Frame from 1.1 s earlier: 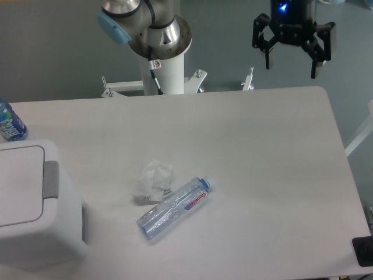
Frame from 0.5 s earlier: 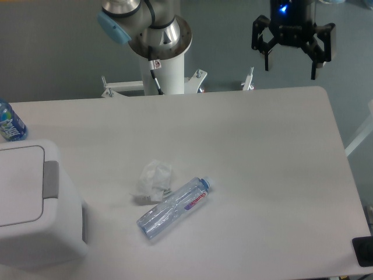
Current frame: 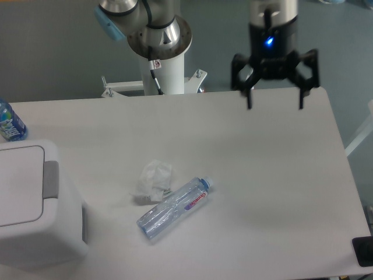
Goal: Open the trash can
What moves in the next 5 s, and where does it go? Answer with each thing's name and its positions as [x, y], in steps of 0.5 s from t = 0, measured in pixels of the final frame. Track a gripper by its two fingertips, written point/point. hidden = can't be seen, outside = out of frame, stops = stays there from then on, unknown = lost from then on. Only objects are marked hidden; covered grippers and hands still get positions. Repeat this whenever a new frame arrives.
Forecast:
gripper: [304, 105]/[256, 107] [230, 148]/[185, 151] [164, 164]/[118, 167] [128, 172]/[80, 170] [111, 178]/[63, 176] [105, 181]/[56, 179] [106, 184]/[57, 182] [105, 185]/[58, 183] [106, 185]/[58, 184] [106, 186]/[58, 184] [145, 185]/[92, 189]

